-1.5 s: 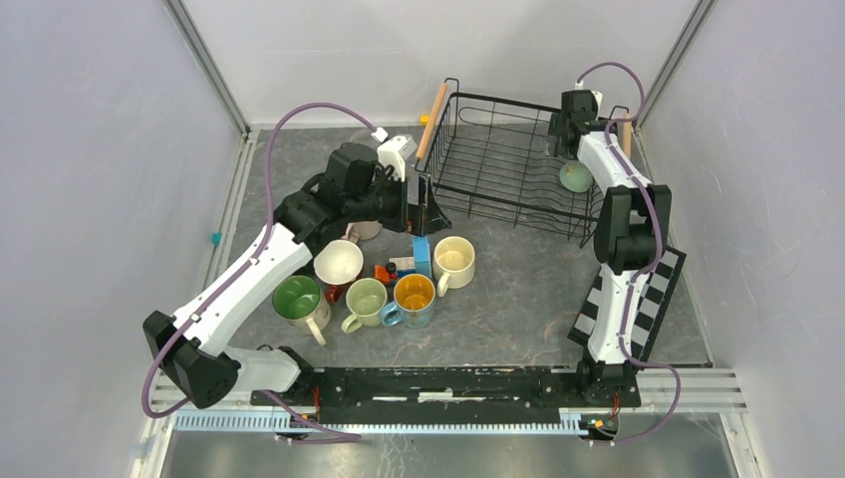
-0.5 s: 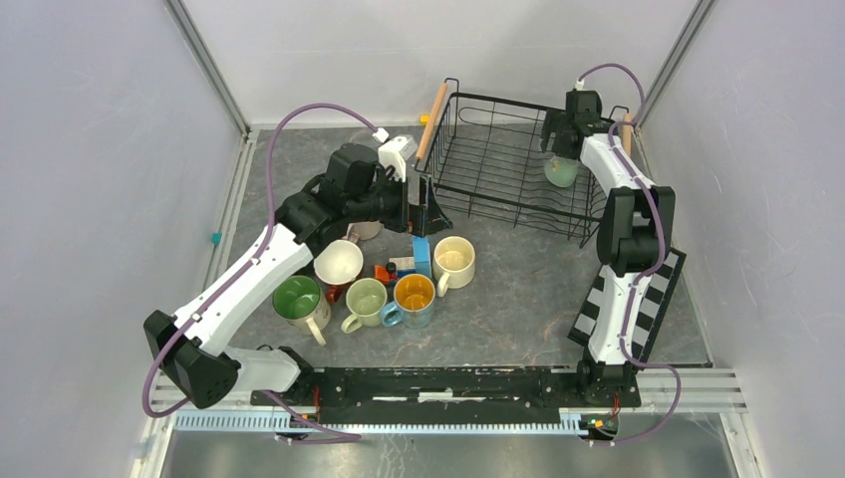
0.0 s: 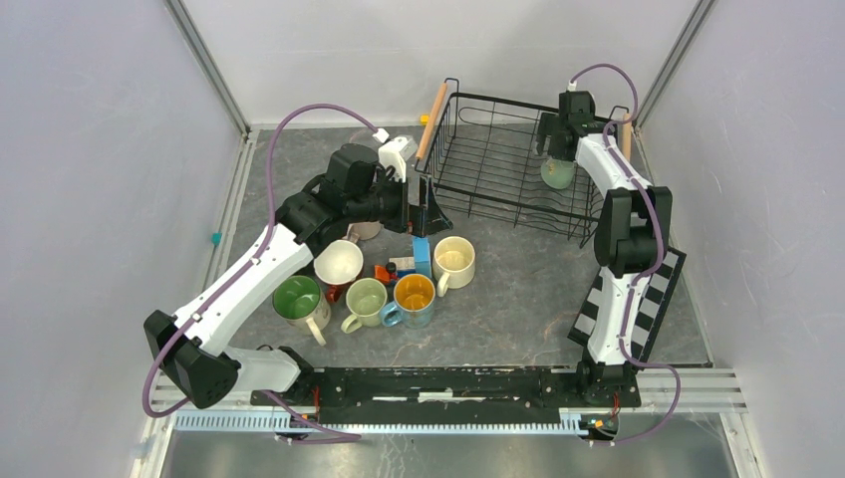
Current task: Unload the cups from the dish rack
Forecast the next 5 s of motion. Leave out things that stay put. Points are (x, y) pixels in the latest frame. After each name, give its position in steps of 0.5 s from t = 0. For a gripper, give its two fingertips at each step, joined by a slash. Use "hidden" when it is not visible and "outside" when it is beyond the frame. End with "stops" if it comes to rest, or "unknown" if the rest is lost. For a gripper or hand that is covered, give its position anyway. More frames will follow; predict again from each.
pale green cup: (557, 172) (557, 172) (556, 172) (554, 170) (548, 165) (534, 151) (514, 137) (497, 130) (487, 125) stops
robot's left gripper: (422, 217)/(451, 225) (422, 218)/(451, 225) (423, 219)/(452, 227) (427, 218)/(456, 224) (442, 210)/(471, 208) (453, 178)/(480, 167) (453, 142)/(477, 123) (459, 129)/(475, 107) (471, 114)/(478, 94) (477, 111)/(480, 98) (480, 106)/(481, 98)
robot's right gripper: (543, 153)/(578, 158) (544, 159)/(578, 163) (542, 165)/(573, 169) (543, 164)/(572, 168) (537, 156)/(566, 161) (526, 143)/(552, 150) (505, 129)/(526, 136) (486, 125)/(505, 129) (479, 123)/(494, 127) (477, 115)/(489, 120) (476, 115)/(486, 120)

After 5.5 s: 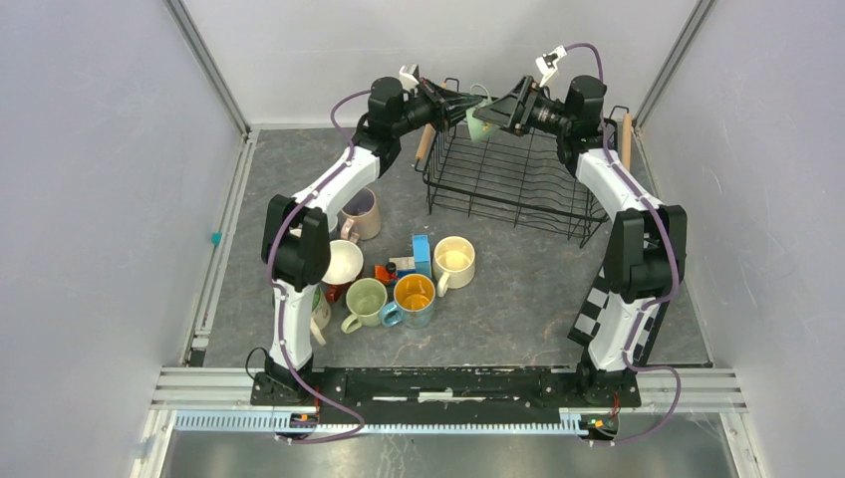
pale green cup: (482, 120) (483, 106) (469, 98) (440, 117) (395, 168) (380, 206) (376, 219) (356, 231) (335, 253) (334, 264) (337, 265)
robot's left gripper: (483, 102)/(483, 102) (482, 87)/(482, 87) (469, 77)/(469, 77) (444, 88)/(444, 88) (402, 154)/(402, 154) (395, 197)/(395, 197) (399, 214)/(399, 214) (380, 222)/(380, 222) (353, 248)/(353, 248) stops
robot's right gripper: (475, 114)/(483, 120) (476, 112)/(487, 116) (483, 123)/(497, 125) (493, 135)/(519, 138) (480, 149)/(509, 148) (486, 142)/(518, 141) (486, 145)/(519, 143) (482, 147)/(515, 144) (478, 147)/(511, 143) stops

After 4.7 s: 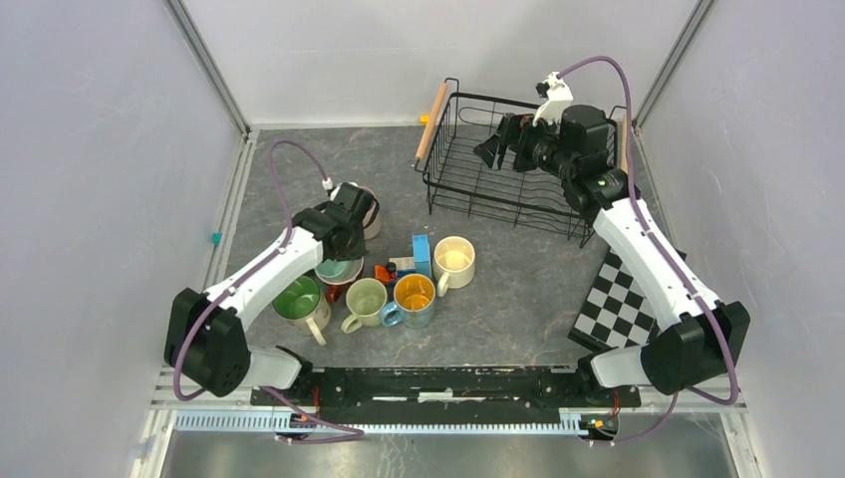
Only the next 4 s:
robot's left gripper: (353, 254)/(353, 254) (355, 252)/(355, 252) (352, 257)/(357, 257) (350, 256)/(360, 255) (345, 229)/(382, 223) (367, 188)/(403, 185) (381, 170)/(415, 171) stops
robot's right gripper: (476, 148)/(508, 144) (475, 149)/(507, 144) (471, 151)/(503, 146) (468, 153)/(500, 147) (468, 154)/(501, 148) (486, 150)/(521, 141) (510, 177)/(546, 168) (520, 170)/(558, 159) (519, 171)/(558, 160)

